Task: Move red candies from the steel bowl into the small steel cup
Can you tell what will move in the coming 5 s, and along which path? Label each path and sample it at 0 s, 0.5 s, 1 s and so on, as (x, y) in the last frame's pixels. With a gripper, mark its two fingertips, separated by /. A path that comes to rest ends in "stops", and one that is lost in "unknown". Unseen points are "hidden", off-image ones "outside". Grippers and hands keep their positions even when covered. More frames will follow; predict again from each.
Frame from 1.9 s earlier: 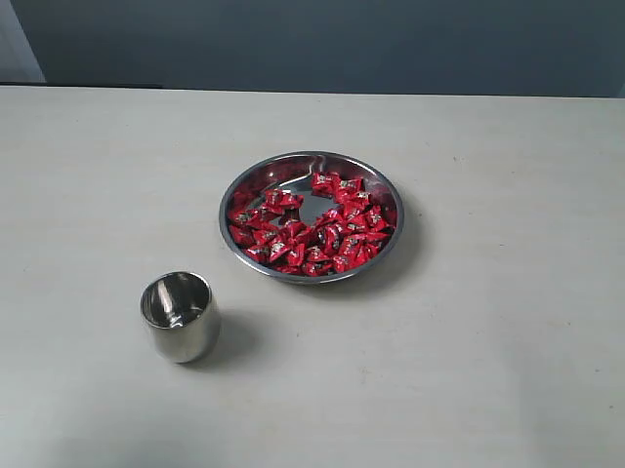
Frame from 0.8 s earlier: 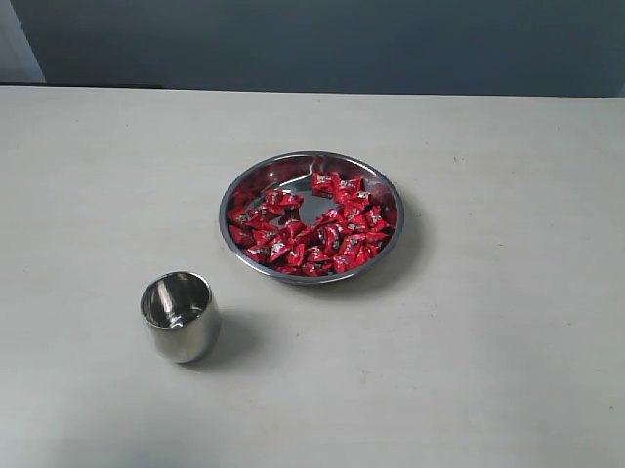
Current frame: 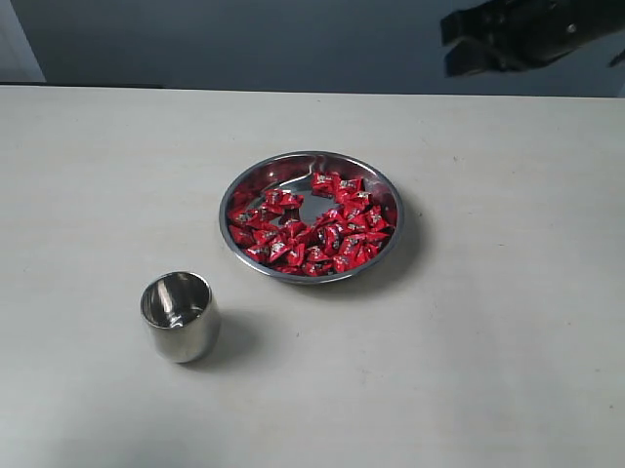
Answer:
robot's right gripper: (434, 69)/(445, 68) (291, 181)/(319, 171) (289, 229)/(315, 213) (307, 231)/(333, 213) (321, 231)/(346, 212) (323, 239)/(349, 221) (335, 222)/(335, 222) (329, 191)/(330, 191) (318, 213)/(343, 197) (316, 216)/(340, 201) (315, 215)/(337, 202)

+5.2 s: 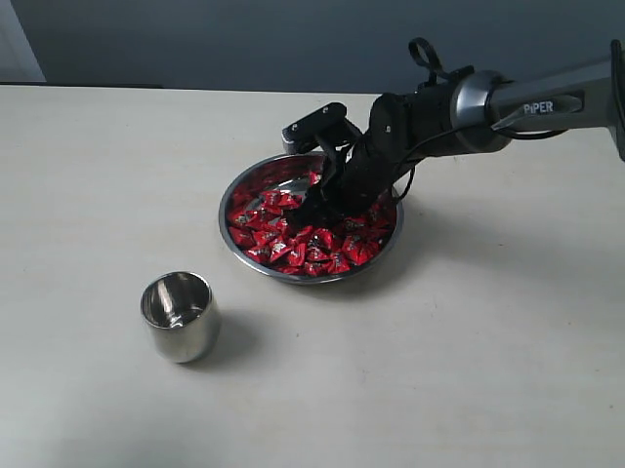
red wrapped candy: hidden hidden (297, 160) hidden hidden (187, 317) stops
robot's right gripper: (316, 220)/(338, 206) (327, 211)/(327, 211) (264, 181)/(264, 181) (185, 273)/(186, 273) (182, 292)/(185, 289) (205, 249)/(226, 232) (285, 214)/(304, 202) (287, 209)/(305, 198) (303, 215)/(323, 210) stops

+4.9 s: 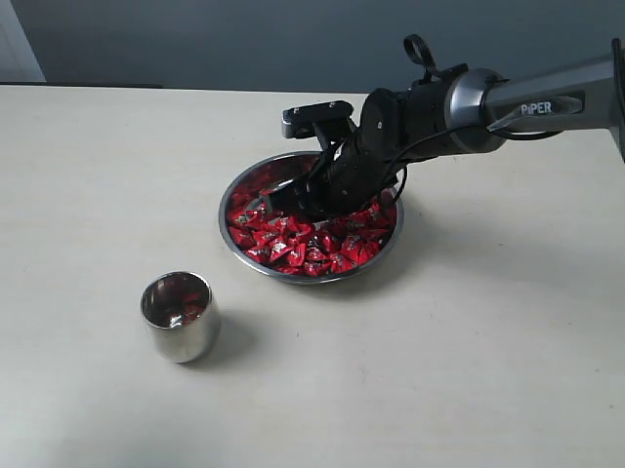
robot's right gripper: (301, 216)/(321, 211) (301, 218)/(320, 211) (292, 230)/(310, 222) (295, 200)/(295, 200) (283, 219)/(311, 205) (284, 218)/(311, 206) (293, 217)/(304, 212) (293, 195)/(295, 194) (225, 213)/(226, 213) (183, 289)/(183, 289) (173, 300)/(203, 270)

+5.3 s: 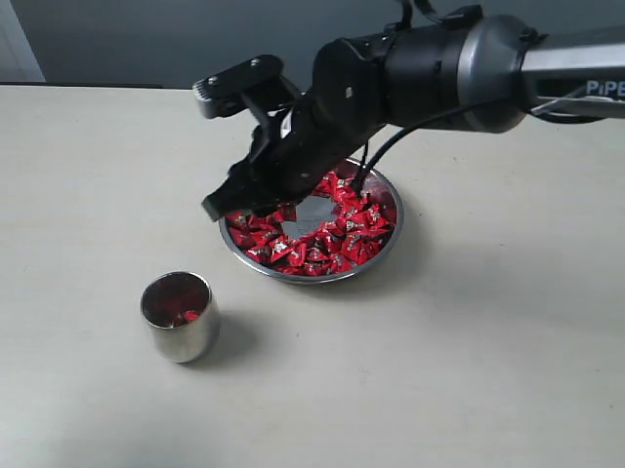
red wrapped candy: (278, 251) (278, 251) (273, 254) hidden hidden hidden (262, 251) (262, 251) (264, 248) (270, 248) hidden
robot's right gripper: (238, 210)/(269, 192) (282, 252)/(307, 239) (269, 245)/(294, 231) (273, 250)/(286, 242) (257, 197)/(258, 196) (183, 255)/(183, 255) (157, 291)/(188, 261) (252, 232)/(278, 217) (261, 231)/(286, 216) (268, 226)/(293, 212) (272, 247)/(297, 236)

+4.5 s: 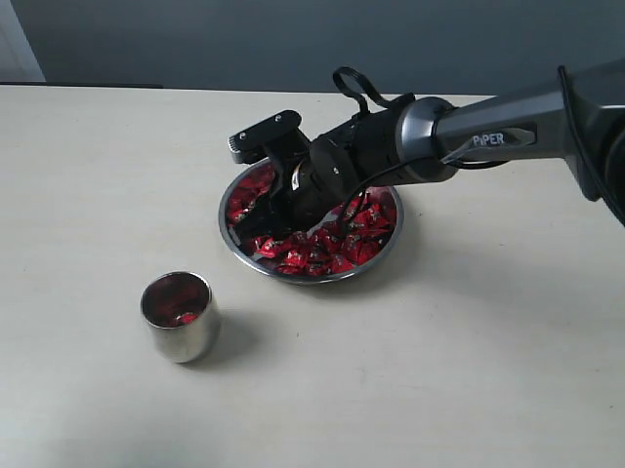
red wrapped candy: (270, 248) hidden (272, 224) (240, 227) (192, 264) (173, 300) (172, 307) stops
robot's right gripper: (268, 226)/(293, 212) (272, 247)/(297, 236) (278, 229)/(279, 229) (253, 178)/(253, 178) (150, 257)/(151, 257) (143, 273)/(165, 256) (259, 223)/(277, 213) (287, 257)/(305, 247) (288, 259)/(313, 244) (294, 260)/(308, 251) (279, 214)/(291, 208)

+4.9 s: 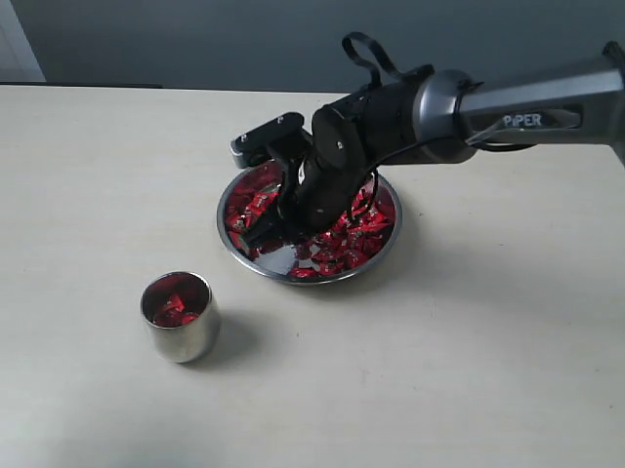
red wrapped candy: (328, 239) (328, 239) (328, 239) (328, 239) (328, 239) (328, 239) (328, 239) (325, 238) (321, 237) (315, 233) (298, 210)
robot's right gripper: (287, 238)/(298, 231) (226, 212)/(239, 206) (160, 272)/(175, 262) (182, 246)/(205, 230) (258, 242)/(277, 231) (257, 231)/(276, 220) (283, 248)/(304, 226) (283, 236)/(305, 204) (297, 205)/(329, 194) (293, 227)/(323, 217) (306, 217)/(308, 217)

